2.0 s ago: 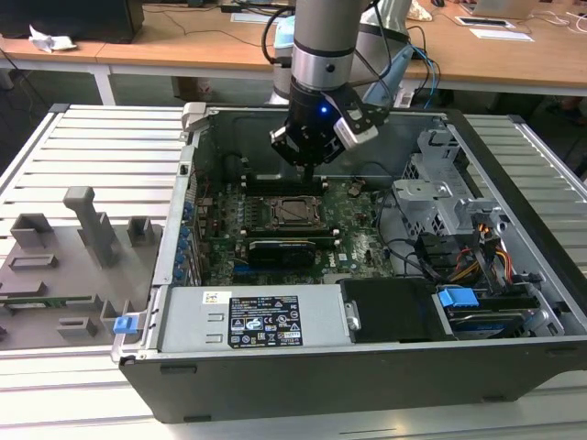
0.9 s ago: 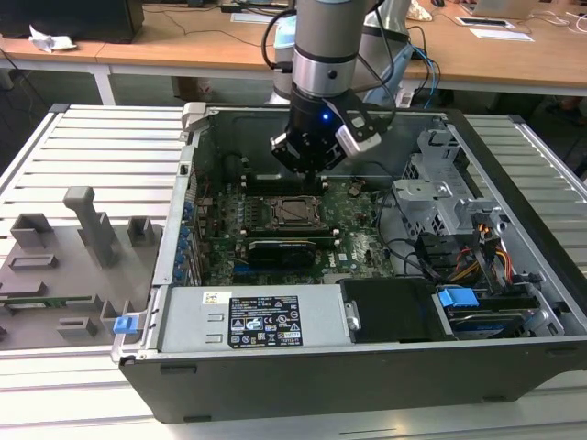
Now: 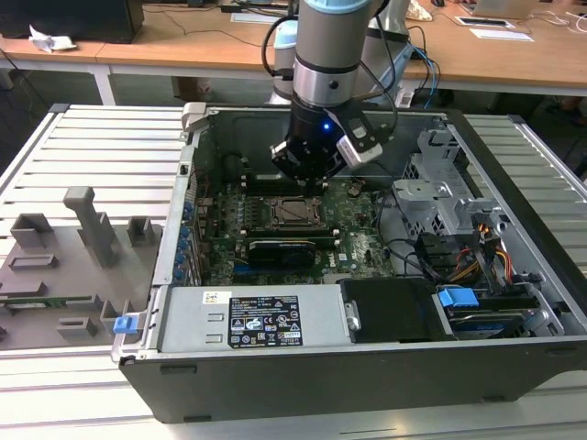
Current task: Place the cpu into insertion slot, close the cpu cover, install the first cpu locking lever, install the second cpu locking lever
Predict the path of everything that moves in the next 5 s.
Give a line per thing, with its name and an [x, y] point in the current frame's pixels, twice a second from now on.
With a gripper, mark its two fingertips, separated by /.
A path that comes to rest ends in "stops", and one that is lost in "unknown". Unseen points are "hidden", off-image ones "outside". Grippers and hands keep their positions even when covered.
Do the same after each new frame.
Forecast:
gripper: [308, 197]/[307, 197] [308, 204]/[308, 204] [307, 208]/[307, 208] [308, 214]/[308, 214] [308, 217]/[307, 217] [302, 218]/[301, 218] [287, 224]/[287, 224] [283, 225]/[283, 225] [279, 226]/[279, 226] [275, 227]/[275, 227] [272, 227]/[271, 227]

